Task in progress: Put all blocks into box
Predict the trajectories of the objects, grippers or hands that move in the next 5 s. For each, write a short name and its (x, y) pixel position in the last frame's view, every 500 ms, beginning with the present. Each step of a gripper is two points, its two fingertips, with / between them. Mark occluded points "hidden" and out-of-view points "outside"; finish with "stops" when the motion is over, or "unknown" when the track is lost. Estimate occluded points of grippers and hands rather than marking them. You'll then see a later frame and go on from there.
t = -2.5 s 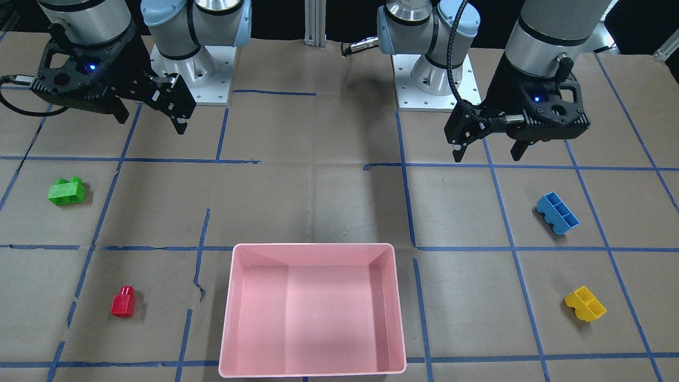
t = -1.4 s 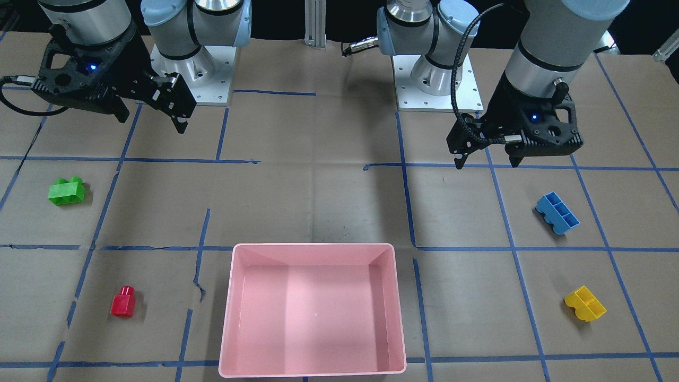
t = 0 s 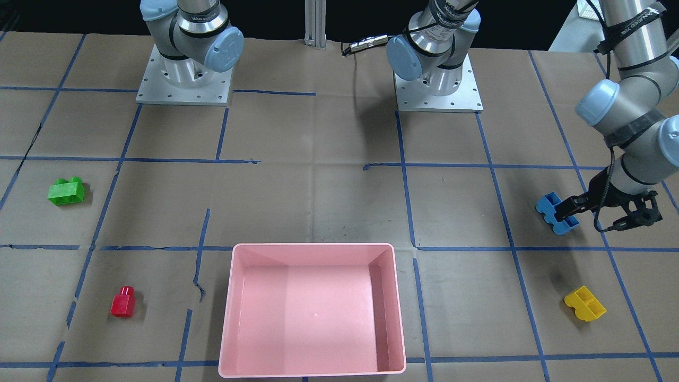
green block: (67, 191) (67, 191) (67, 191) (67, 191) (67, 191) (60, 192) (44, 194) (28, 196) (16, 199) (34, 212) (121, 243)
blue block: (557, 213) (559, 214) (560, 215) (492, 255) (416, 299) (370, 323) (361, 325) (352, 327) (346, 328) stops
robot's left gripper: (587, 210)/(556, 218) (566, 209)/(539, 216) (562, 217)/(550, 220) (534, 268)/(518, 266) (425, 310)/(408, 302) (369, 317)/(349, 306) (426, 324)/(379, 304) (551, 317)/(503, 312) (609, 306)/(568, 311) (609, 304)/(572, 311) (593, 298)/(563, 304)
robot's right gripper: outside (10, 142)/outside (61, 179)/(17, 183) (81, 192)/(42, 197) (83, 195)/(45, 200) (82, 193)/(45, 197) (80, 193)/(52, 197) (63, 199)/(33, 201) (29, 201)/outside (83, 228)/(43, 228) (218, 274)/(181, 270)

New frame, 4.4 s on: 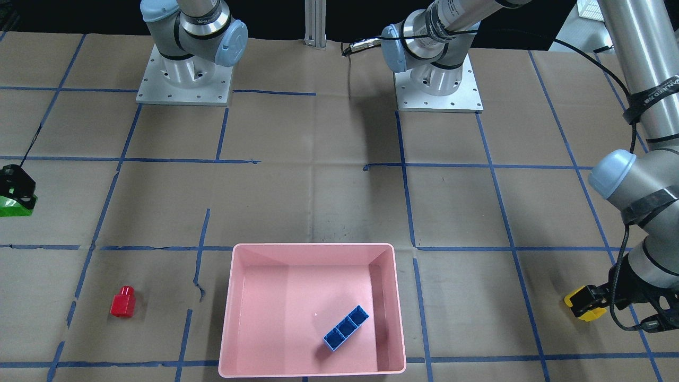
green block: (13, 205) (100, 235) (187, 265) (273, 296) (285, 308) (284, 316) stops
red block: (123, 302) (123, 302) (123, 302) (123, 302) (123, 302) (123, 302) (123, 302) (120, 304) (110, 307) (101, 310) (138, 310)
yellow block: (585, 303) (581, 304) (576, 305) (572, 307) (484, 306) (388, 304) (348, 303) (323, 302) stops
robot's left gripper: (612, 305)/(574, 312) (598, 299)/(564, 306) (588, 302)/(574, 305) (578, 301)/(563, 303) (498, 293)/(483, 297) (379, 297)/(363, 300) (329, 290)/(305, 291) (366, 281)/(320, 281) (429, 219)/(380, 218) (459, 177)/(406, 175) (467, 172)/(414, 165)
robot's right gripper: (57, 218)/(17, 219) (185, 261)/(147, 258) (281, 300)/(247, 296) (299, 305)/(260, 301) (253, 315)/(202, 310) (161, 327)/(107, 328) (126, 319)/(77, 323) (138, 304)/(95, 307) (138, 300)/(109, 302) (122, 306)/(106, 307) (102, 307)/(83, 308)

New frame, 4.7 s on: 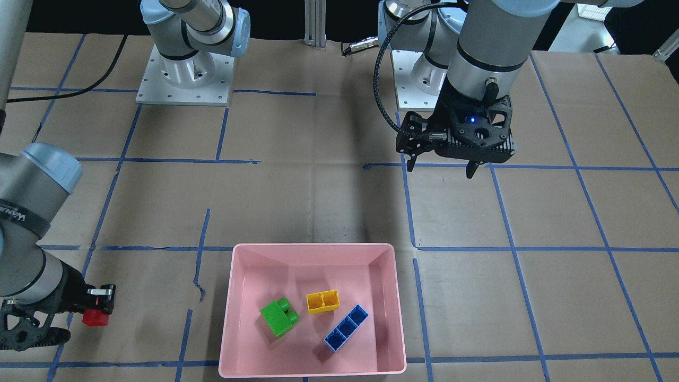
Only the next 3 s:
red block: (97, 312) (171, 308) (245, 304) (288, 301) (301, 299) stops
robot's left gripper: (464, 175)/(411, 169) (470, 170)/(416, 163) (472, 167)/(418, 160) (474, 155)/(420, 149) (474, 150)/(420, 144) stops
robot's right gripper: (111, 308)/(93, 310) (130, 305)/(109, 305) (251, 301)/(232, 298) (307, 297)/(289, 293) (305, 301)/(260, 292) (241, 273)/(189, 265) (192, 192)/(140, 188)

